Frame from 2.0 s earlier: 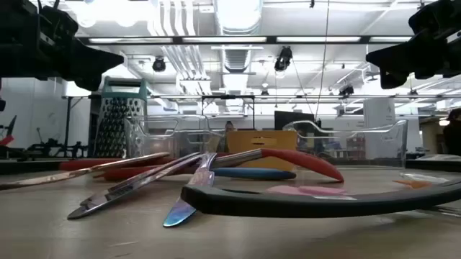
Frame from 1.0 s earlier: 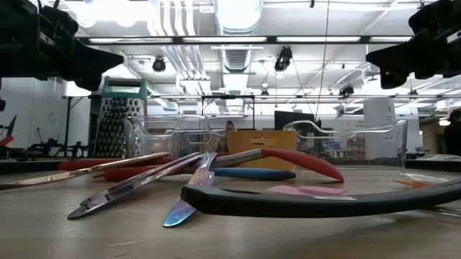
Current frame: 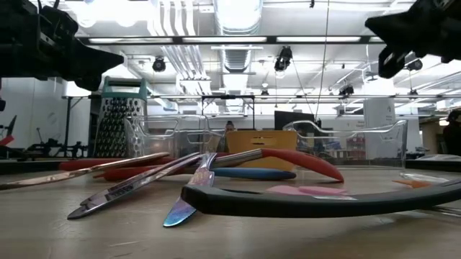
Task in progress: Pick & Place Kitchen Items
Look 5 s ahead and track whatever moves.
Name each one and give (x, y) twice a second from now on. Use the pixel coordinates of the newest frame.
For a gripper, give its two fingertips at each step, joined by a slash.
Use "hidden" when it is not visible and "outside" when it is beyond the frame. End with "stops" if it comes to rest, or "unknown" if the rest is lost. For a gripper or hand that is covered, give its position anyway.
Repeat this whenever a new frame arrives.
black slotted spoon: (353, 204) (353, 204) (353, 204) (353, 204) (350, 204) (348, 204) (344, 195) (335, 155) (344, 55) (344, 24) (347, 58)
robot's right gripper: (364, 26)/(364, 26) (348, 47)/(348, 48) (337, 57)/(337, 58) (376, 86)/(362, 96) (437, 129)/(394, 139) outside/(425, 194) (448, 206)/(419, 199) (425, 157)/(404, 155) (362, 62)/(355, 63) (324, 29)/(325, 27) (331, 62)/(333, 58)

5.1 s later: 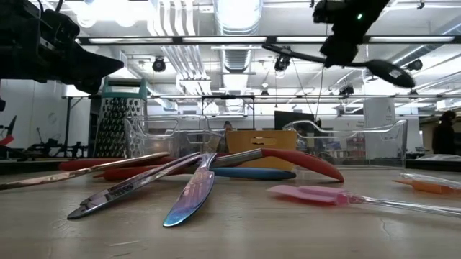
black slotted spoon: (347, 65) (332, 91) (342, 115) (345, 126) (349, 135) (353, 144) stops
robot's right gripper: (326, 67)/(327, 63) (318, 90)/(321, 86) (325, 112)/(328, 109) (327, 123)/(330, 119) (327, 130)/(331, 126) (327, 138)/(329, 136) (323, 125)/(326, 122) (313, 106)/(319, 107) (331, 84)/(335, 98) (380, 98)/(385, 120) (442, 175)/(450, 187)

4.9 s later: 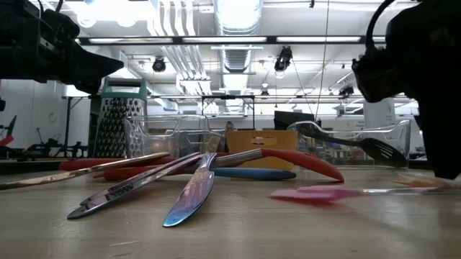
orange spatula with clear handle: (439, 186) (439, 187) (438, 187) (437, 187) (433, 184) (428, 178) (422, 163) (386, 130) (327, 107) (287, 104) (267, 106)
utensil with clear plastic handle: (434, 180) (426, 191) (423, 191) stops
robot's right gripper: (439, 167)/(448, 182) (456, 180)/(458, 178) (449, 197)/(446, 190) (444, 197)/(441, 187) (451, 194)/(448, 190) (429, 173)/(428, 172) (422, 158)/(421, 157) (360, 119)/(361, 118) (293, 92)/(295, 92) (267, 97)/(269, 97) (248, 91)/(250, 91)

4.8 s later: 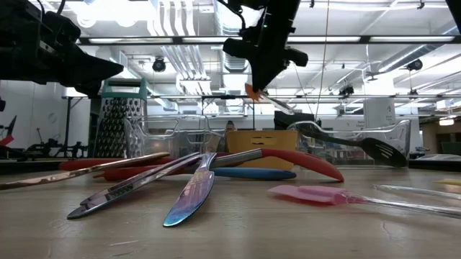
orange spatula with clear handle: (269, 100) (264, 115) (262, 129) hidden hidden hidden hidden hidden hidden hidden hidden
robot's right gripper: (256, 91)/(257, 91) (254, 105)/(256, 105) (256, 121)/(259, 121) (258, 126)/(262, 126) (258, 108)/(266, 109) (269, 73)/(277, 83) (306, 59)/(311, 69) (371, 136)/(375, 139) (374, 122)/(379, 126) (453, 149)/outside outside

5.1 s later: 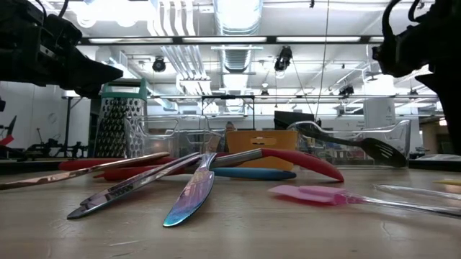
robot's right gripper: outside outside outside outside outside outside outside outside outside/(460, 174) outside outside

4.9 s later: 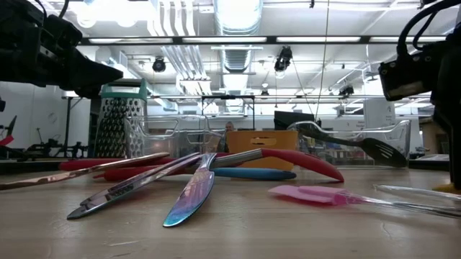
yellow spatula: (450, 189) (453, 184) (454, 182) (454, 182) (451, 183) (446, 183) (441, 184) stops
robot's right gripper: outside outside outside outside outside outside outside outside (416, 172)/(424, 168) (417, 193)/(426, 189) (421, 193)/(421, 193)

